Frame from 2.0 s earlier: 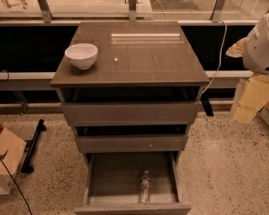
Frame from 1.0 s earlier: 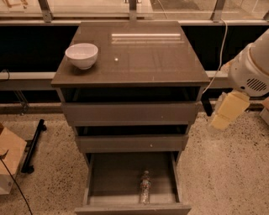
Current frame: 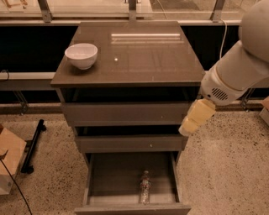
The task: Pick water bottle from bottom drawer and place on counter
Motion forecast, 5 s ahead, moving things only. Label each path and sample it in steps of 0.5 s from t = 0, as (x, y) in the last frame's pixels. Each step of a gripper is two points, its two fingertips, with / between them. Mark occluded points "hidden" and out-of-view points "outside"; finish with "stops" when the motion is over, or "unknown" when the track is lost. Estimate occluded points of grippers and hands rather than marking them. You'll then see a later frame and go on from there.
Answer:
robot gripper: (182, 133)/(203, 82) (173, 136)/(196, 93) (164, 140)/(189, 104) (157, 144)/(183, 115) (151, 149)/(179, 127) (149, 151)/(178, 135) (147, 153)/(178, 142) (146, 154)/(178, 144) (144, 155)/(179, 150) (142, 156)/(178, 155) (141, 158)/(177, 159)

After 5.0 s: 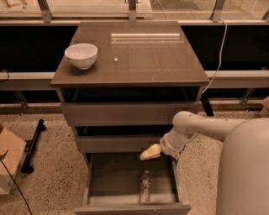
robot gripper: (141, 158)/(177, 159) (141, 159)/(176, 162) (140, 160)/(174, 164) (138, 160)/(172, 167) (135, 162)/(168, 170) (133, 164)/(165, 174) (133, 165)/(164, 176) (131, 167)/(163, 177) (129, 170)/(161, 181) (130, 171)/(159, 184) (131, 172)/(158, 187)

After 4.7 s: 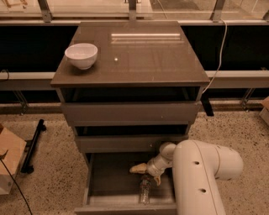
clear plastic water bottle: (145, 188) (145, 188) (145, 188) (145, 188) (145, 188) (145, 188) (148, 186) (152, 184) (159, 180) (170, 176) (181, 168)
robot gripper: (130, 171)/(158, 185) (131, 172)/(158, 188) (131, 174)/(158, 190) (133, 178)/(156, 193) (137, 183)/(152, 192) (140, 184)/(150, 191) (142, 182)/(153, 188) (146, 179)/(157, 184) (153, 177)/(163, 180) (162, 173)/(171, 172) (173, 167)/(181, 163)

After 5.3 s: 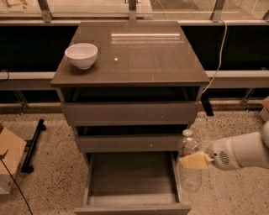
clear plastic water bottle: (190, 162) (195, 156) (198, 149) (199, 133) (197, 120) (193, 107) (190, 98) (185, 86) (182, 84) (179, 78) (175, 66)
robot gripper: (180, 162)/(188, 156) (185, 156)/(192, 149) (189, 150)/(195, 143) (189, 136)/(195, 128) (186, 122)/(193, 115) (183, 110)/(189, 104) (179, 101)/(186, 94) (175, 89)/(181, 82) (172, 87)/(178, 80) (169, 81)/(175, 75) (165, 69)/(171, 64)

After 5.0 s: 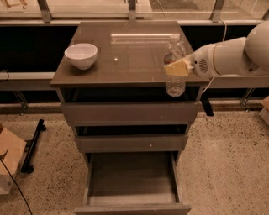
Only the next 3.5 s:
clear plastic water bottle: (175, 66) (171, 54) (166, 46) (160, 45) (158, 46) (149, 47) (131, 56) (132, 60)
robot gripper: (165, 69)/(171, 64) (161, 58)/(167, 52) (156, 50)/(162, 44) (151, 48)/(158, 43) (149, 48)/(155, 43) (141, 47)/(151, 40) (129, 46)/(148, 30) (129, 47)/(148, 31)

